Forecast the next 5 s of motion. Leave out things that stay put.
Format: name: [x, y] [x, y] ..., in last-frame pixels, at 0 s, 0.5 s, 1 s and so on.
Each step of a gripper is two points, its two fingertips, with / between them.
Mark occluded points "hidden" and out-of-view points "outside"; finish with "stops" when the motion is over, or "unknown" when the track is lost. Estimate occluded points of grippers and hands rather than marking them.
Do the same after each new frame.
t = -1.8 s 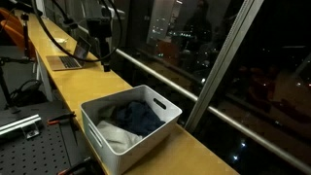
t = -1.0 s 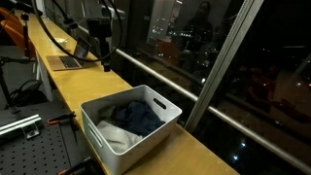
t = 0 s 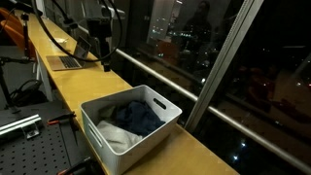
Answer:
dark blue cloth: [138, 119] [138, 119] [138, 119] [138, 119] [138, 119] [138, 119] [139, 120] [142, 114] [143, 93] [126, 74] [92, 63]
gripper: [108, 71]/[105, 65] [108, 71]/[105, 65] [115, 71]/[111, 65] [132, 77]/[127, 69] [132, 101]/[129, 91] [133, 118]/[130, 107] [131, 131]/[131, 122] [134, 120]/[134, 118] [144, 85]/[144, 85] [122, 52]/[122, 52] [90, 33]/[90, 33]

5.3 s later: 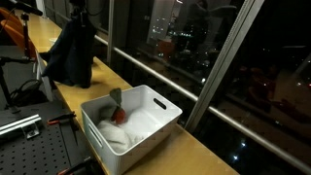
dark blue cloth: [70, 56] [92, 62] [100, 70] [99, 76] [98, 89] [97, 93] stops
gripper: [82, 31]/[82, 31] [96, 46]/[96, 46] [96, 54]/[96, 54] [98, 57]/[96, 56] [107, 56]/[102, 53] [120, 64]/[115, 59] [124, 78]/[120, 71] [122, 88]/[120, 80] [119, 90]/[117, 82] [116, 93]/[114, 85] [114, 95]/[113, 92]

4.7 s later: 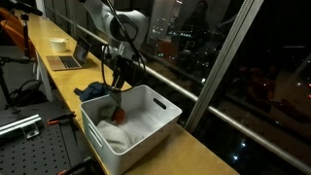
red plush radish with green leaves: [114, 109] [114, 108] [117, 102] [113, 70] [107, 61] [99, 63] [101, 78] [103, 90] stops
gripper: [115, 93]/[114, 87] [114, 96]/[114, 94] [116, 88]/[116, 88] [118, 55]/[118, 55] [97, 34]/[97, 33] [100, 47]/[100, 47] [107, 57]/[104, 56] [116, 60]/[110, 58] [124, 73]/[119, 69] [121, 87]/[117, 81] [118, 103]/[116, 95]

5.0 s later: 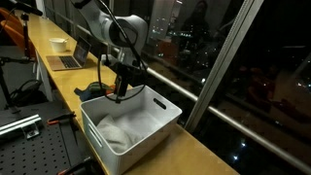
white towel: [117, 136] [117, 136] [117, 136] [117, 137] [117, 134] [118, 112] [115, 87] [104, 66] [100, 61] [95, 80] [90, 92]
brown plush animal: hidden hidden hidden hidden [113, 146] [115, 124] [112, 98] [101, 76] [98, 72] hidden hidden
gripper: [118, 103]/[116, 95] [121, 127]/[120, 116] [118, 150]/[119, 136] [119, 153]/[120, 145] [120, 137]/[120, 137] [122, 110]/[122, 110] [118, 82]/[118, 82] [105, 61]/[105, 61] [104, 60]/[104, 60] [109, 68]/[106, 67] [110, 78]/[107, 74]

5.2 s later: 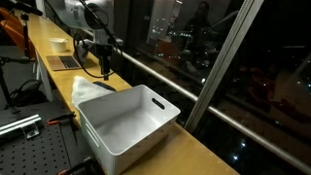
white towel: [90, 92] [90, 92] [90, 92] [90, 92] [90, 92] [90, 92] [90, 93] [89, 95] [91, 93] [99, 86] [117, 65]
gripper: [107, 80]/[104, 75] [99, 77]/[96, 72] [98, 86]/[95, 81] [100, 94]/[97, 87] [101, 92]/[98, 86] [101, 92]/[98, 85] [97, 92]/[94, 87] [96, 95]/[95, 93] [98, 91]/[97, 91] [107, 73]/[107, 72] [124, 42]/[123, 42]

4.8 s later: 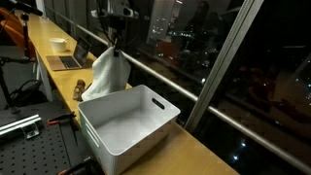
white towel: [108, 76] [130, 48] [144, 42] [143, 65] [139, 92] [136, 117] [135, 122] [135, 126] stops
gripper: [117, 56]/[117, 55] [136, 22]/[136, 22] outside [169, 11]/[168, 11] [162, 45]/[161, 44] [157, 56]/[155, 54] [143, 62]/[138, 58] [116, 71]/[112, 66] [103, 85]/[100, 79] [99, 94]/[98, 87] [96, 102]/[95, 94]

